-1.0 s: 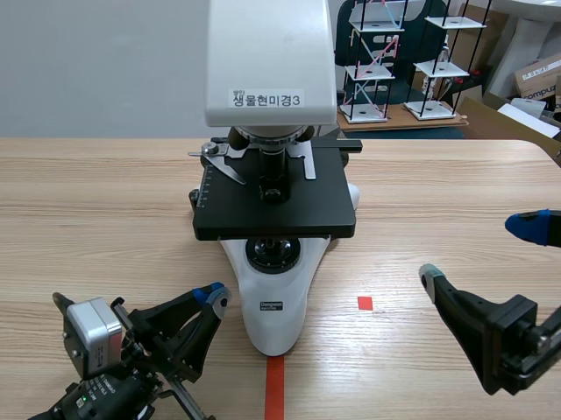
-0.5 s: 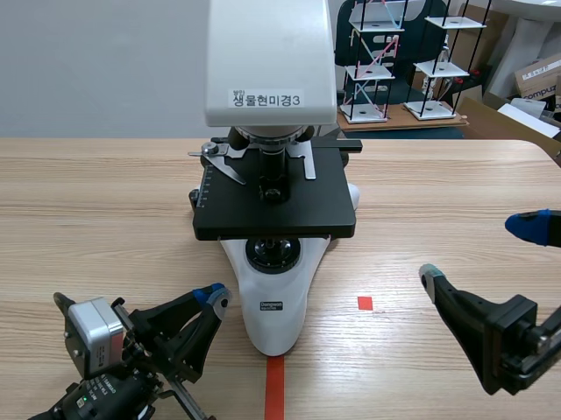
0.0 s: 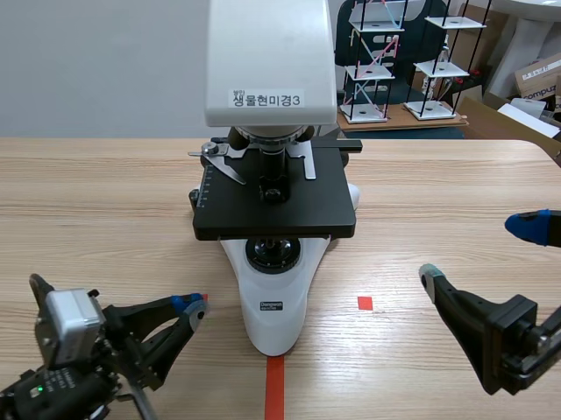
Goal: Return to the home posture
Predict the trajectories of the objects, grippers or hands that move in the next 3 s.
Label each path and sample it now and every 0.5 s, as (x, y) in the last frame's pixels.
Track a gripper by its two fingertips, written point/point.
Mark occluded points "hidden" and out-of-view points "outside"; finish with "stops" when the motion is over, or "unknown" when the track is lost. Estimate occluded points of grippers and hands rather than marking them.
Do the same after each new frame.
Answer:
left gripper: (198, 297)/(202, 305) (156, 254)/(182, 295) (114, 211)/(161, 284) (80, 176)/(145, 276) stops

